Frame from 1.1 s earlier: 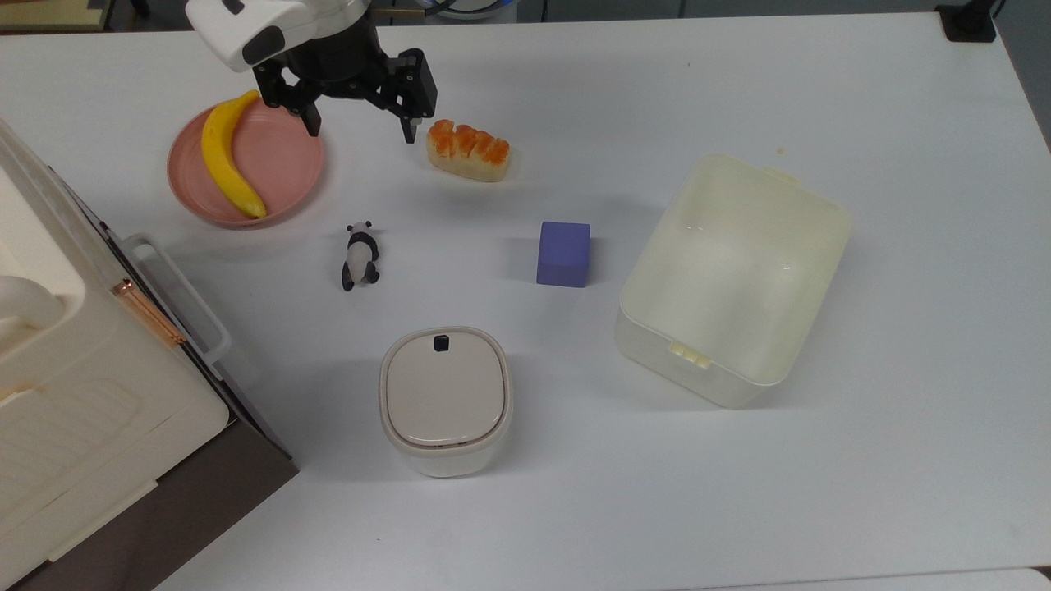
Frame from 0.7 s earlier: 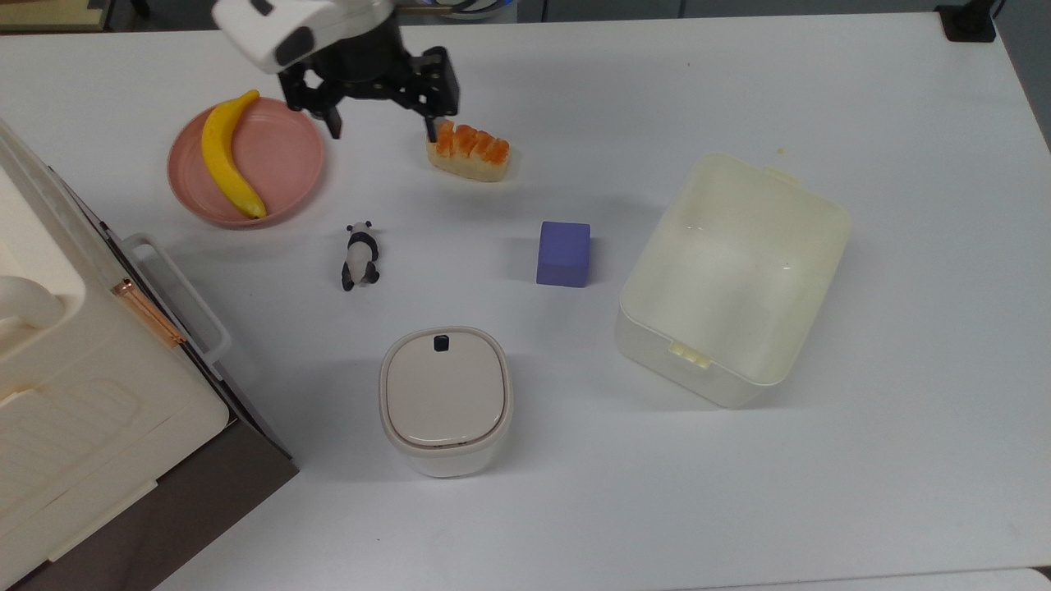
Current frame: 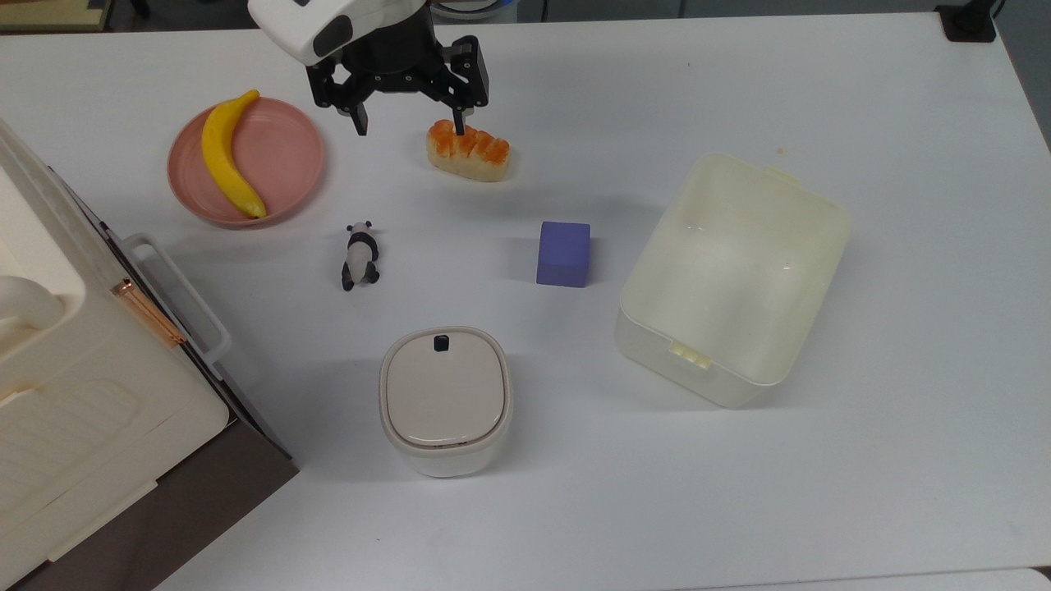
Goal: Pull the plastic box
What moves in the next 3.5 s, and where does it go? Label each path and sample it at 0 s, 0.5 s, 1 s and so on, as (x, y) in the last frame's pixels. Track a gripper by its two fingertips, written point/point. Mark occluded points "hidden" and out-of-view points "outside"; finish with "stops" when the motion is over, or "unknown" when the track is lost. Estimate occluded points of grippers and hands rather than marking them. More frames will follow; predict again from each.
translucent plastic box: (732, 281) (732, 281) (732, 281) (732, 281) (732, 281) (732, 281) (722, 273) (681, 255)
gripper: (367, 129)/(456, 129) (370, 122)/(457, 121) (454, 142)/(537, 130) (518, 206)/(594, 188) (614, 213)/(674, 162) (680, 277)/(712, 220) (646, 278)/(672, 220) (601, 251)/(629, 189)

